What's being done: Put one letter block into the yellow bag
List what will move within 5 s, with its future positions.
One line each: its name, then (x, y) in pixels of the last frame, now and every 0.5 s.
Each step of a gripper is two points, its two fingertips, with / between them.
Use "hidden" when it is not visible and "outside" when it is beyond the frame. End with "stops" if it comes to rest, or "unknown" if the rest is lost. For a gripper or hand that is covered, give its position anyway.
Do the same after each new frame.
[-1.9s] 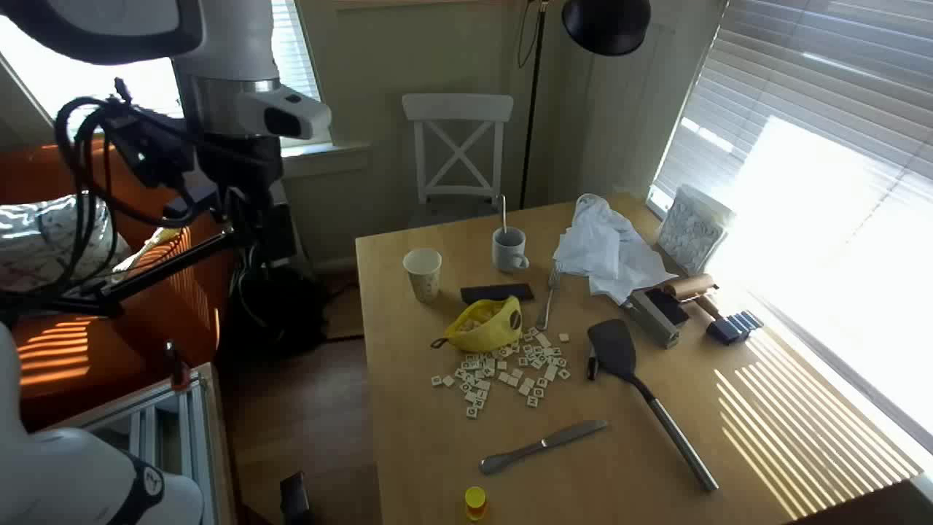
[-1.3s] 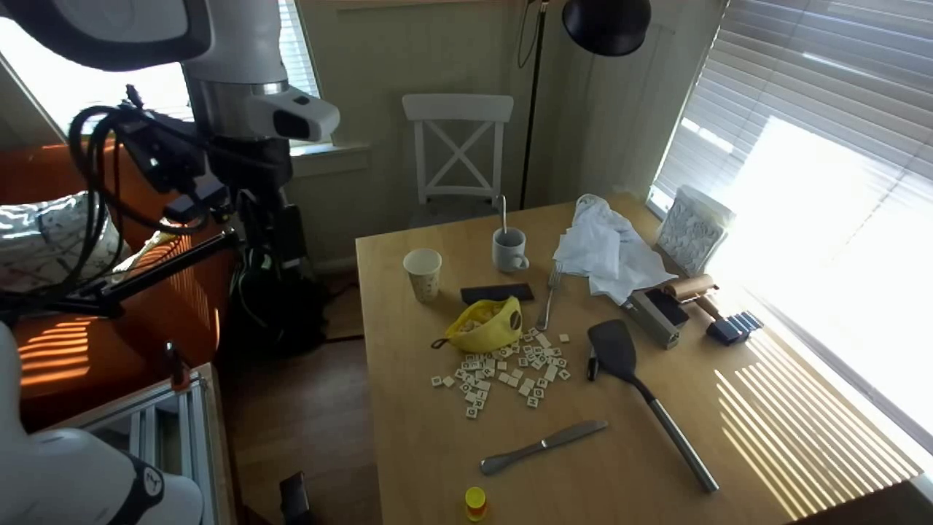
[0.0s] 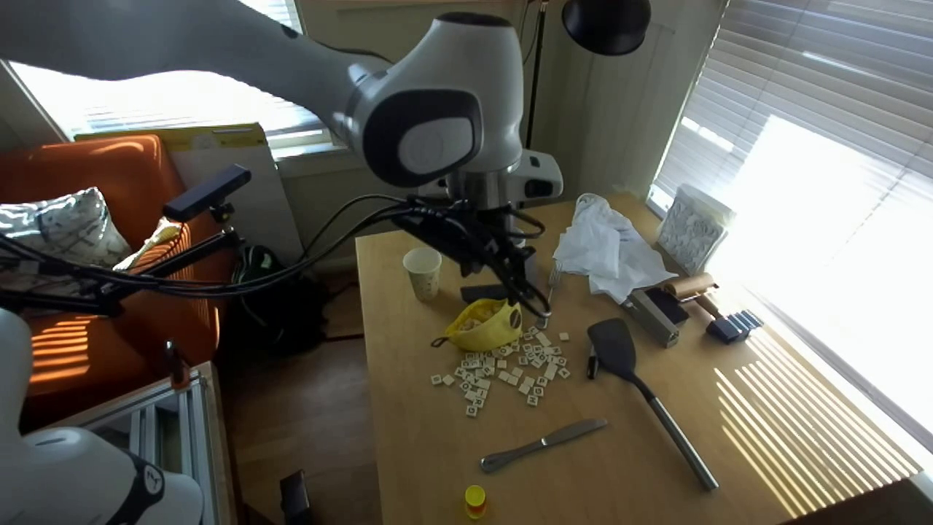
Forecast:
gripper: (514, 303)/(471, 277) (528, 307)/(483, 285) (538, 318)/(494, 295) (567, 340)/(525, 315) (591, 368)/(551, 340) (591, 367)/(551, 340) (587, 365)/(548, 340) (579, 372)/(551, 353) (579, 377)/(558, 363) (581, 382)/(561, 368) (580, 381)/(565, 370)

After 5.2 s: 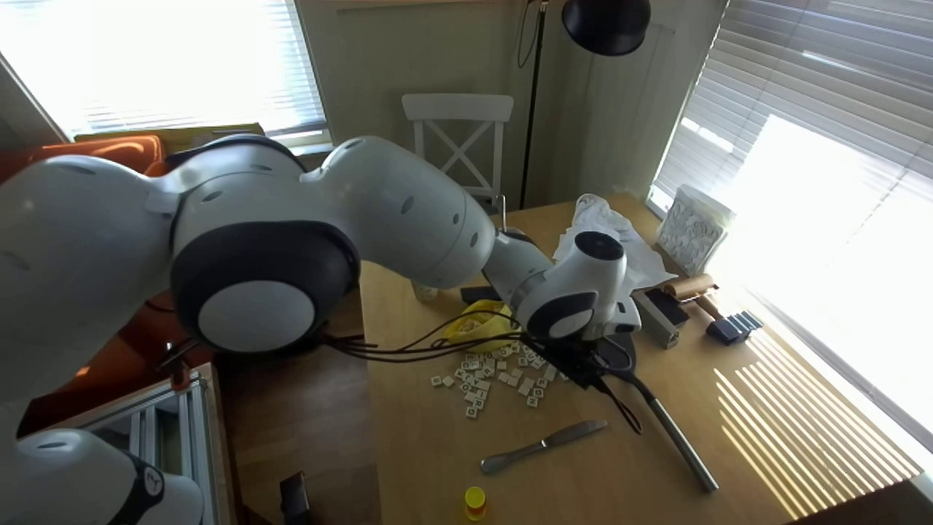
gripper: (579, 380)/(565, 371) (573, 381)/(560, 371) (574, 382)/(560, 370) (578, 385)/(565, 371) (577, 386)/(566, 374) (576, 387)/(565, 374) (581, 395)/(571, 382) (584, 401)/(574, 387) (583, 395)/(573, 377) (579, 396)/(572, 380) (575, 396)/(571, 387)

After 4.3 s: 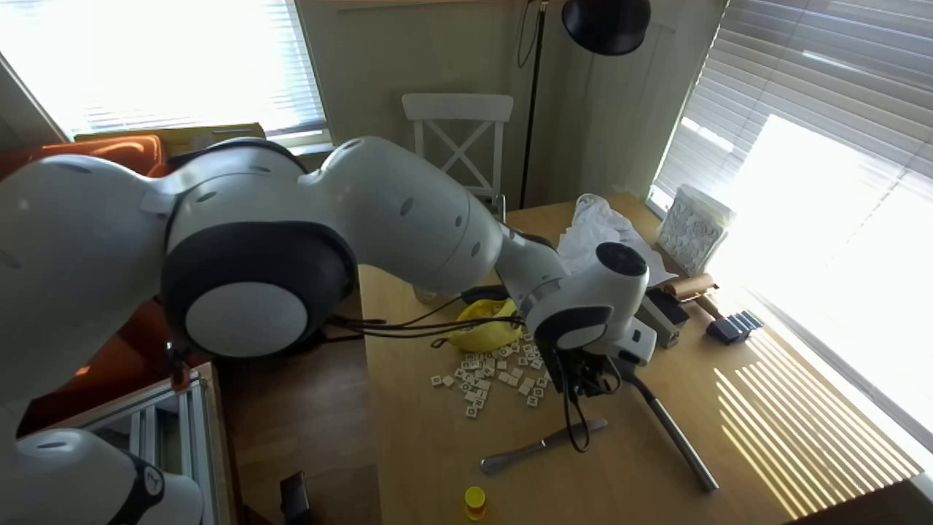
gripper: (582, 395)/(573, 378) (576, 398)/(570, 384) (577, 384)/(573, 376) (561, 315)/(554, 308) (523, 288)/(515, 283) (483, 311)/(475, 306) (460, 324)/(453, 320) (473, 316)/(465, 312) (492, 322)/(476, 314) (513, 317)/(480, 302) (562, 298)/(523, 275)

